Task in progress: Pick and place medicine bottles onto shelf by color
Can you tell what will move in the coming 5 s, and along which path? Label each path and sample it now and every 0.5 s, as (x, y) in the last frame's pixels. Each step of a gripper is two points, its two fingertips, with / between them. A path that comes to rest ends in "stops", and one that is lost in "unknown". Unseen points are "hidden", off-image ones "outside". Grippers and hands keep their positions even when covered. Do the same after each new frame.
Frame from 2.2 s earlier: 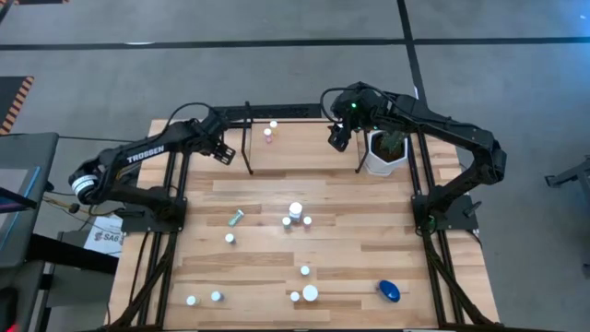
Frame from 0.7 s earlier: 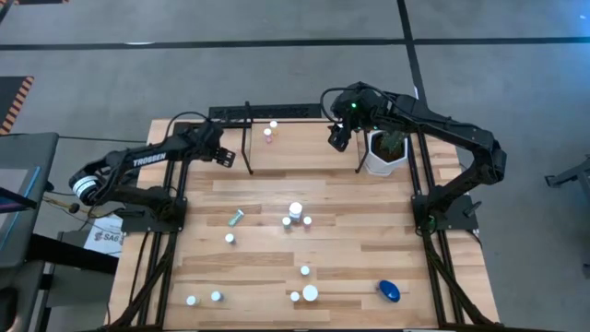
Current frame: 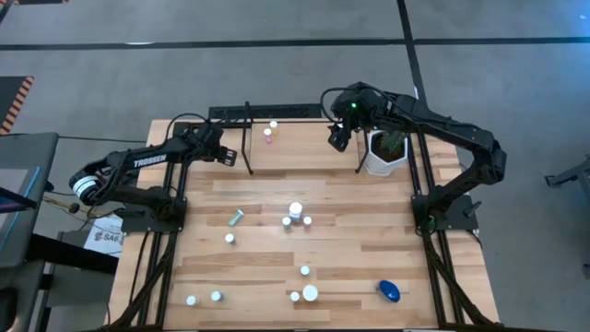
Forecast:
robot's left gripper: (220, 150)/(226, 152) (222, 142)/(228, 144) (228, 110)/(234, 113) (258, 123)/(263, 127) (274, 139)/(278, 142) (277, 136)/(282, 139) (279, 141)/(283, 145) (279, 139)/(281, 145) stops

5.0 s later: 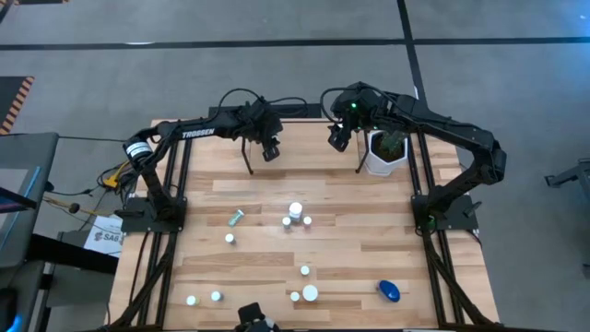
robot's left gripper: (277, 137)/(278, 142) (278, 134)/(281, 140) (281, 125)/(283, 132) (279, 134)/(281, 141) (254, 156)/(259, 165) (239, 194)/(246, 204) (227, 228)/(236, 238) (226, 235)/(234, 244) (229, 233)/(235, 239) (234, 232)/(238, 237) (247, 217)/(252, 223)

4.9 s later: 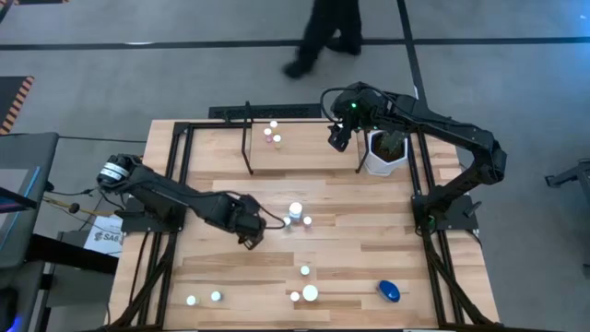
robot's left gripper: (244, 220)/(248, 225) (259, 209)/(263, 215) (264, 206)/(267, 212) (270, 185)/(272, 191) (271, 160)/(272, 166) (267, 151)/(267, 157) (269, 150)/(270, 156) (267, 146)/(268, 152) (266, 147)/(266, 153) (264, 141)/(264, 147) (264, 140)/(263, 146)

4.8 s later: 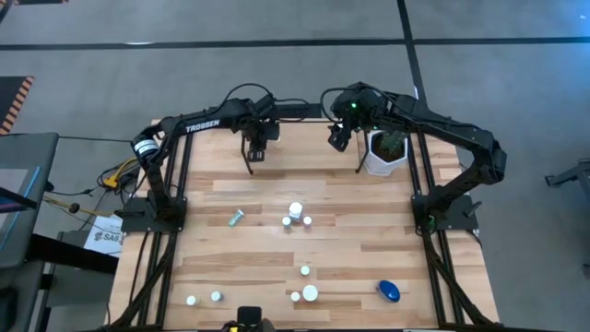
robot's left gripper: (264, 140)/(263, 146) (263, 140)/(263, 146) (263, 140)/(263, 146) (263, 140)/(263, 146) (263, 140)/(263, 146) (264, 142)/(263, 147) (264, 142)/(263, 147) (265, 140)/(264, 148) (265, 138)/(264, 148) (265, 136)/(265, 147) (272, 169)/(272, 180)

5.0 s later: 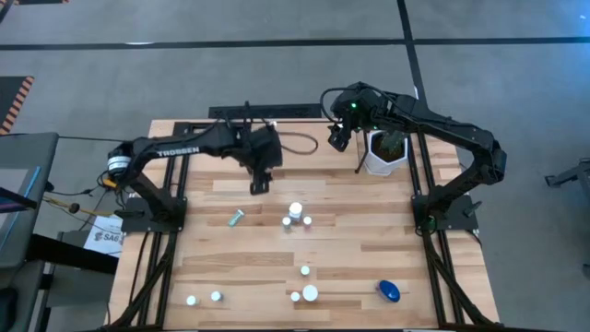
robot's left gripper: (272, 169)/(272, 180) (264, 194)/(267, 203) (262, 205)/(266, 215) (249, 214)/(253, 225) (243, 219)/(247, 230) stops
robot's right gripper: (328, 128)/(337, 114) (322, 122)/(332, 108) (310, 128)/(319, 113) (311, 202)/(314, 185) (314, 234)/(318, 218) (309, 235)/(313, 220) (306, 224)/(308, 208) (305, 226)/(308, 211) (305, 227)/(308, 212) (305, 224)/(307, 215) (309, 216)/(310, 207)

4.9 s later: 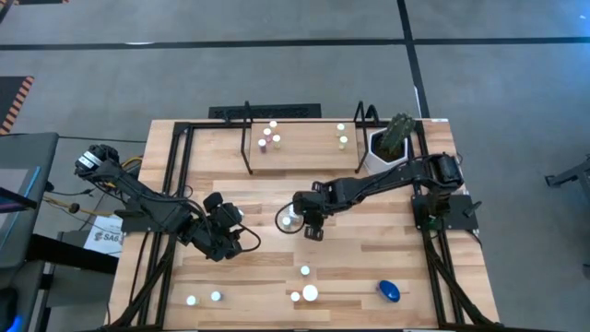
robot's left gripper: (241, 217)/(246, 228) (240, 216)/(245, 226) (236, 201)/(242, 211) stops
robot's right gripper: (307, 219)/(309, 212) (313, 184)/(315, 177) (322, 140)/(325, 134) (322, 128)/(326, 123) (322, 128)/(326, 122) (321, 133)/(325, 128) (327, 129)/(331, 124) (325, 130)/(331, 124) (325, 130)/(332, 123) (330, 139)/(332, 128) (328, 138)/(328, 127)

